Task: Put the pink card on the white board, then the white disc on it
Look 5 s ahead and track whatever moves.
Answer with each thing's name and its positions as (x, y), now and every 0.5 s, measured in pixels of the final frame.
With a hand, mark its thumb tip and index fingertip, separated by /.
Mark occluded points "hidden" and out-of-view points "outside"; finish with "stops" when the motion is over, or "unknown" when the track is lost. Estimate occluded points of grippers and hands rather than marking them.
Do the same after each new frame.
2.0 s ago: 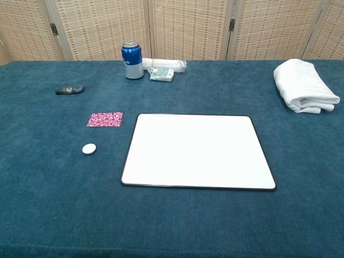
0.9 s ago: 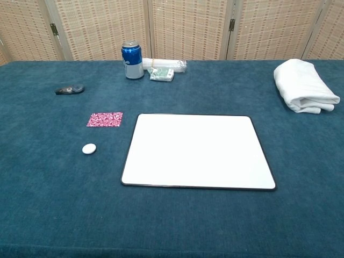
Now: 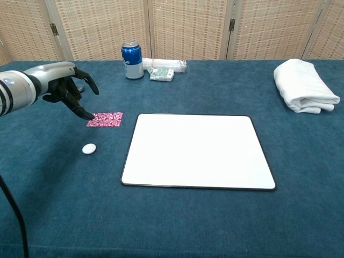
pink patterned card: (105, 119) (105, 119) (105, 119) (105, 119) (104, 120) (103, 120) (109, 119) (135, 121) (178, 143) (190, 147) (190, 147)
five-fingered robot hand: (93, 118)/(98, 94) (104, 117)/(106, 97) (111, 124)/(113, 105) (106, 127)/(108, 109) (105, 129)/(105, 112) (104, 129)/(103, 113) (110, 128)/(110, 111) (135, 131)/(135, 112) (178, 152)/(178, 128) (178, 146)/(178, 117) (131, 140)/(132, 121)

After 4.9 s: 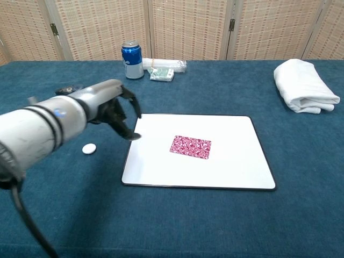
white disc: (89, 148) (89, 148) (89, 148) (89, 148) (89, 148) (97, 141) (154, 134) (184, 136) (197, 137) (189, 140) (186, 142)
five-fingered robot hand: (139, 137)/(140, 118) (98, 152)/(99, 135) (93, 154)/(93, 139) (92, 155)/(90, 142) (93, 155)/(90, 142) (101, 148)/(99, 135) (156, 142)/(155, 128) (185, 145)/(183, 130) (199, 146)/(196, 132) (191, 148)/(189, 134) (188, 150)/(186, 137)

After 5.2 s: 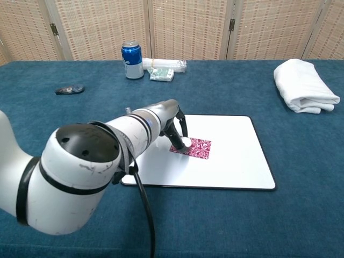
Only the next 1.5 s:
five-fingered robot hand: (187, 150)/(185, 137) (199, 151)/(198, 128) (119, 120)/(134, 71) outside

